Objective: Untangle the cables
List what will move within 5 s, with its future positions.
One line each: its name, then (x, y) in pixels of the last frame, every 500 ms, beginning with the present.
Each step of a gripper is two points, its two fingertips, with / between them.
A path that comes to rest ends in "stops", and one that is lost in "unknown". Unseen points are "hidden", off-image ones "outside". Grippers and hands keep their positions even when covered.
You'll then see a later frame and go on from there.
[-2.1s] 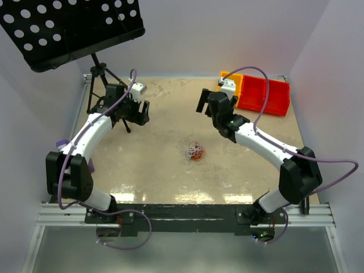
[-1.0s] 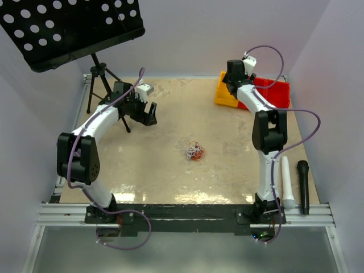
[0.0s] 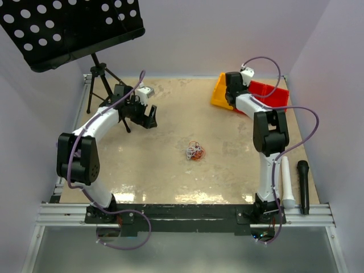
yellow and red three-bin tray: (250, 96) (220, 113) (198, 131) (198, 133) stops
white cable: (193, 151) (193, 151) (191, 157) (192, 159) (192, 161) (192, 161) (192, 161) (192, 160) (191, 160) (190, 166) (190, 173)
white cable: (195, 151) (195, 151) (192, 157) (193, 159) (193, 161) (193, 161) (193, 161) (193, 160) (192, 160) (191, 166) (191, 173)
orange cable: (197, 152) (197, 152) (196, 158) (196, 161) (196, 163) (196, 163) (196, 163) (196, 163) (195, 163) (193, 169) (192, 177)
purple cable: (195, 152) (195, 152) (193, 158) (194, 160) (194, 162) (195, 162) (195, 162) (194, 162) (193, 162) (192, 168) (191, 175)
robot's left gripper: (143, 118)/(157, 125) (140, 119)/(153, 128) (136, 123)/(149, 133) (136, 125)/(149, 136) (139, 126)/(151, 137) (150, 134)/(160, 147) (170, 148)/(176, 165) (175, 147)/(181, 163) (174, 146)/(180, 162) (175, 146)/(180, 163) (178, 152)/(180, 169)
robot's right gripper: (236, 92)/(240, 94) (205, 113)/(209, 114) (183, 132)/(187, 133) (180, 140)/(194, 143) (192, 150)/(203, 152) (194, 149)/(196, 150) (199, 160)/(199, 160) (200, 165)/(209, 166) (202, 161)/(203, 161) (194, 172)/(194, 172) (199, 183)/(199, 183)

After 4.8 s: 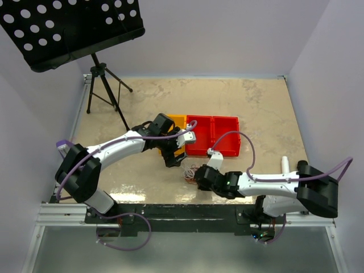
white cable: (190, 173) (189, 174) (188, 173) (188, 171) (188, 172) (189, 172) (189, 159) (192, 146) (188, 134) (174, 127) (140, 116)
white cable: (191, 173) (190, 174) (190, 173) (189, 171) (189, 172) (190, 173) (194, 162) (204, 151) (208, 142) (211, 137) (220, 135)
orange cable: (193, 176) (192, 177) (191, 177) (191, 176) (191, 176) (192, 177) (196, 164) (208, 155) (220, 143) (227, 139) (246, 133)
purple cable: (192, 175) (191, 175) (190, 175) (189, 173) (190, 174) (191, 175) (195, 163) (205, 152) (213, 143) (219, 140) (232, 138)
robot's left gripper: (176, 148)/(180, 165) (180, 154)/(181, 171) (180, 156)/(179, 174) (182, 160)/(179, 173) (184, 156)/(183, 166) (183, 168)/(183, 168) (175, 148)/(175, 148) (149, 126)/(149, 126) (115, 113)/(115, 113) (94, 108)/(94, 108) (69, 102)/(69, 102)
robot's right gripper: (198, 181)/(198, 181) (199, 182)/(199, 182) (198, 180)/(198, 180) (198, 179)/(198, 179) (199, 179)/(199, 179) (201, 179)/(201, 179) (205, 169)/(205, 169) (222, 157)/(222, 157) (238, 145)/(238, 145) (250, 139)/(250, 139) (275, 131)/(275, 131)

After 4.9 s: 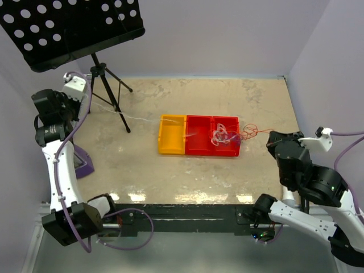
white cable: (148, 119) (84, 96) (116, 107) (138, 99) (154, 102) (160, 97) (155, 77) (158, 79) (162, 99) (170, 118) (176, 130)
white cable: (220, 135) hidden (222, 142) (224, 152) (224, 159) (204, 156) (210, 159) (210, 162) (208, 162) stops
orange cable: (246, 133) hidden (239, 136) (229, 143) (226, 152) (211, 151) (215, 154) (214, 157) (212, 158) (210, 158) (207, 161)
purple cable: (232, 138) hidden (233, 144) (229, 155) (230, 160) (209, 162) (216, 162) (216, 164) (215, 164) (213, 165) (209, 165)
robot's left gripper: (74, 104)/(74, 104) (75, 98)/(75, 98) (110, 101)/(110, 101) (134, 90)/(134, 90) (144, 85)/(144, 85) (153, 85)/(153, 85) (149, 65)/(149, 65) (149, 61)/(149, 61) (155, 79)/(155, 79) (162, 95)/(162, 95) (166, 121)/(166, 121)
robot's right gripper: (273, 131)/(273, 131) (277, 129)/(277, 129) (254, 128)/(254, 128) (237, 131)/(237, 131) (228, 136)/(228, 136) (223, 141)/(223, 141) (219, 142)/(219, 142) (218, 145)/(218, 145) (217, 146)/(217, 146) (215, 146)/(215, 146) (208, 152)/(208, 152)

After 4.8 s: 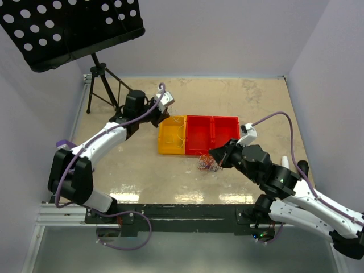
white cable: (176, 129) (176, 133) (176, 137) (176, 140) (176, 140) (176, 139) (176, 135) (176, 131) (176, 127) stops
orange cable: (208, 160) (206, 162) (205, 163) (204, 163) (204, 163) (204, 163) (204, 163) (204, 163) (204, 163) (205, 165) (208, 170)
robot's left gripper: (169, 115)/(169, 115) (164, 122)/(164, 122) (170, 122)/(172, 125) (168, 121)/(174, 132) (174, 139)/(177, 151) (174, 141)/(178, 151) (177, 144)/(177, 145) (179, 139)/(179, 139) (177, 126)/(177, 126) (171, 125)/(177, 137) (185, 145)/(187, 156)
robot's right gripper: (210, 151)/(210, 151) (206, 154)/(206, 154) (208, 153)/(208, 153) (208, 153)/(208, 153) (208, 153)/(208, 153) (208, 153)/(208, 153) (209, 154)/(209, 154) (209, 155)/(209, 155) (209, 155)/(209, 155) (209, 155)/(209, 155) (213, 170)/(213, 170)

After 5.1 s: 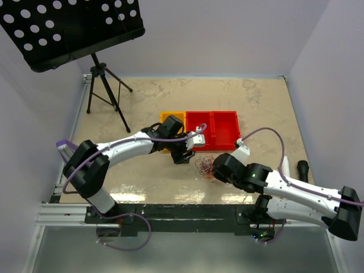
white cable: (205, 165) (206, 165) (206, 165) (200, 164) (190, 163) (183, 160) (180, 159) (180, 159) (172, 146) (159, 128) (148, 124)
orange cable: (208, 169) (209, 169) (209, 169) (201, 172) (188, 179) (184, 178) (183, 177) (183, 176) (181, 170) (185, 164) (202, 157)
purple cable: (206, 167) (208, 167) (208, 167) (202, 168) (193, 172) (190, 171) (188, 170) (187, 169) (187, 169) (195, 167) (214, 161)
robot's left gripper: (187, 151)/(189, 162) (198, 155)/(200, 166) (202, 162)/(203, 165) (197, 159)/(197, 159) (190, 161)/(190, 161) (184, 160)/(184, 160) (179, 156)/(179, 156) (179, 157)/(179, 157) (176, 152)/(176, 152) (137, 97)/(137, 97) (126, 94)/(126, 94)
robot's right gripper: (213, 170)/(213, 170) (214, 172)/(214, 172) (213, 172)/(213, 172) (212, 172)/(212, 172) (195, 156)/(205, 159) (194, 166)/(203, 166) (192, 171)/(201, 171) (186, 172)/(191, 172) (189, 175)/(189, 175) (201, 175)/(201, 175) (221, 165)/(221, 165)

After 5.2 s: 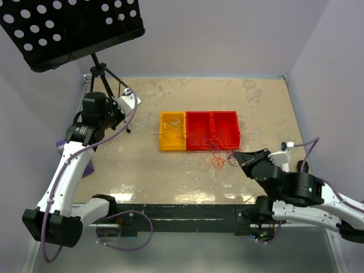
white cable: (146, 129) (134, 137) (126, 149) (130, 140) (141, 106) (171, 121) (177, 124) (177, 126) stops
orange cable: (214, 152) (240, 148) (264, 144) (280, 145) (253, 143) (226, 143) (214, 147) (214, 151) (212, 154) (202, 159) (190, 162)
purple cable: (226, 157) (254, 145) (282, 135) (287, 135) (263, 134) (227, 134) (219, 138) (217, 142) (214, 145) (199, 154) (186, 158)
robot's left gripper: (120, 113)/(120, 113) (115, 129)/(115, 129) (114, 143)/(114, 143) (113, 154)/(113, 154) (139, 100)/(139, 100) (162, 108)/(162, 108) (170, 115)/(170, 115) (171, 118)/(171, 118) (165, 117)/(174, 125) (171, 115)/(178, 129) (176, 139)/(178, 152)
robot's right gripper: (235, 153)/(235, 153) (267, 139)/(267, 139) (305, 128)/(305, 128) (324, 125)/(324, 125) (278, 124)/(278, 124) (232, 126)/(232, 126) (225, 132)/(225, 132) (223, 136)/(223, 136) (221, 137)/(221, 137) (206, 145)/(206, 145) (192, 147)/(192, 147)

